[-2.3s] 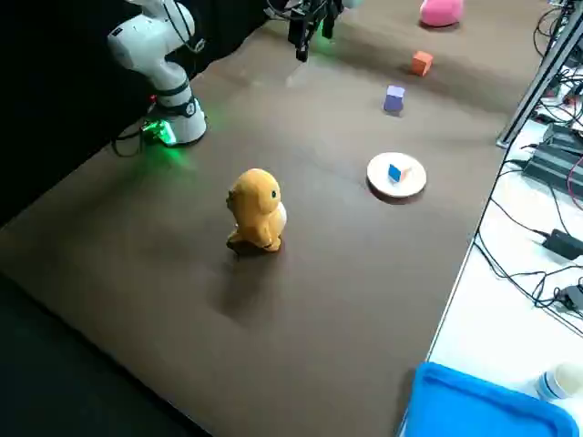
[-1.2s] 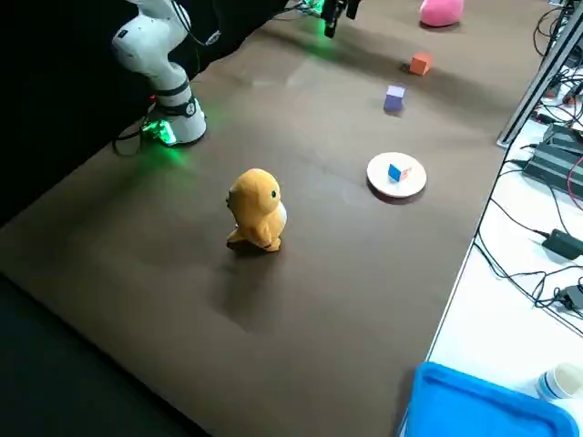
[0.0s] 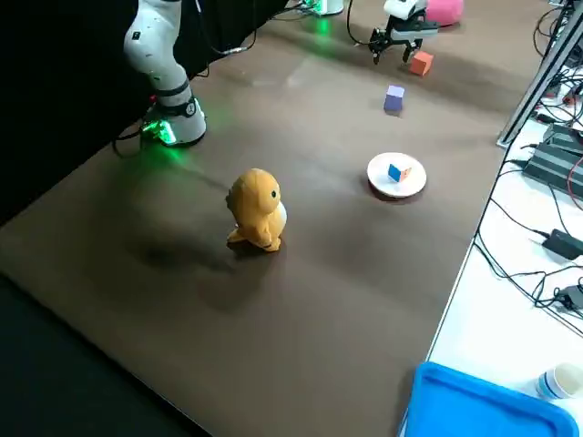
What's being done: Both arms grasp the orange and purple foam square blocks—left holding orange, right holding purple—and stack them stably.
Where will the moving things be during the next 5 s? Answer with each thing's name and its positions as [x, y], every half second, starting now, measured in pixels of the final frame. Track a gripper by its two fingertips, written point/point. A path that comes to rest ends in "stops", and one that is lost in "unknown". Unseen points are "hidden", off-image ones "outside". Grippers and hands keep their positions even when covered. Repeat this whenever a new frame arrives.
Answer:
purple foam block: [394, 98] [394, 98] [394, 98] [394, 98] [394, 98] [394, 98] [392, 93] [390, 86] [389, 82] [388, 81] [394, 71]
left gripper: [376, 63]/[405, 62] [378, 71]/[407, 71] [380, 79]/[408, 79] [380, 84]/[407, 85] [379, 88]/[406, 90] [378, 92]/[404, 94] [379, 88]/[402, 91] [380, 81]/[400, 84] [380, 77]/[399, 81] [380, 77]/[399, 80] [386, 66]/[405, 70]
right gripper: outside outside [452, 11]/[470, 19] [445, 17]/[463, 26] [433, 28]/[452, 37] [421, 38]/[440, 47] [416, 46]/[436, 54] [415, 53]/[436, 60] [414, 56]/[434, 63] [414, 58]/[432, 65] [412, 60]/[430, 68]

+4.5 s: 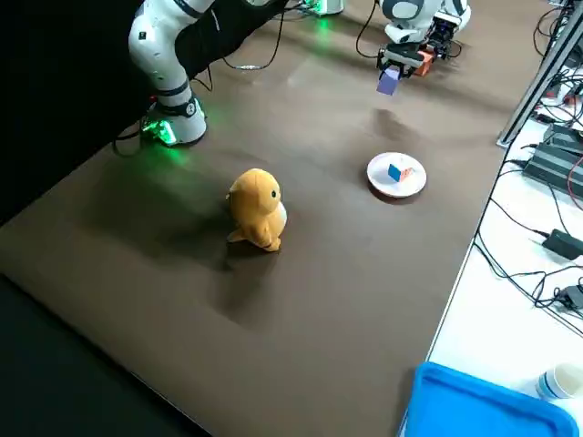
purple foam block: [388, 81] [395, 70] [397, 65] [397, 63] [397, 61] [401, 57] [403, 60] [403, 68] [402, 71] stops
orange foam block: [421, 63] [420, 64] [415, 69] [409, 75] [403, 82] [398, 86] [396, 88] stops
left gripper: [380, 76]/[399, 80] [387, 66]/[406, 69] [389, 61]/[408, 64] [388, 59]/[408, 62] [388, 57]/[408, 60] [393, 52]/[412, 56] [394, 55]/[414, 59] [394, 62]/[414, 67] [393, 66]/[413, 70] stops
right gripper: [414, 58]/[432, 65] [412, 60]/[430, 68] [407, 65]/[425, 73] [401, 71]/[419, 79] [394, 77]/[413, 86] [390, 81]/[408, 90] stops

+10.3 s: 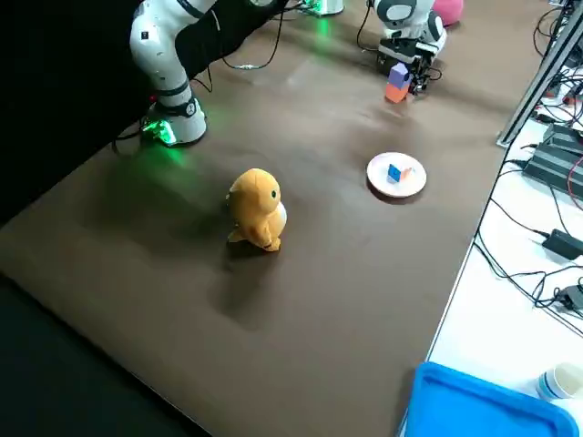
left gripper: [382, 70]/[411, 76] [383, 69]/[412, 75] [386, 65]/[413, 73] [389, 56]/[415, 68] [383, 56]/[411, 58] [376, 56]/[406, 48] [361, 51]/[391, 35] [333, 41]/[361, 19] [314, 40]/[341, 18] [304, 49]/[331, 28] [298, 54]/[325, 34]
right gripper: [387, 82]/[414, 95] [390, 79]/[416, 91] [400, 72]/[426, 83] [421, 57]/[443, 66] [433, 41]/[454, 50] [445, 25]/[465, 34] [451, 12]/[471, 21] [449, 4]/[469, 12] outside outside outside

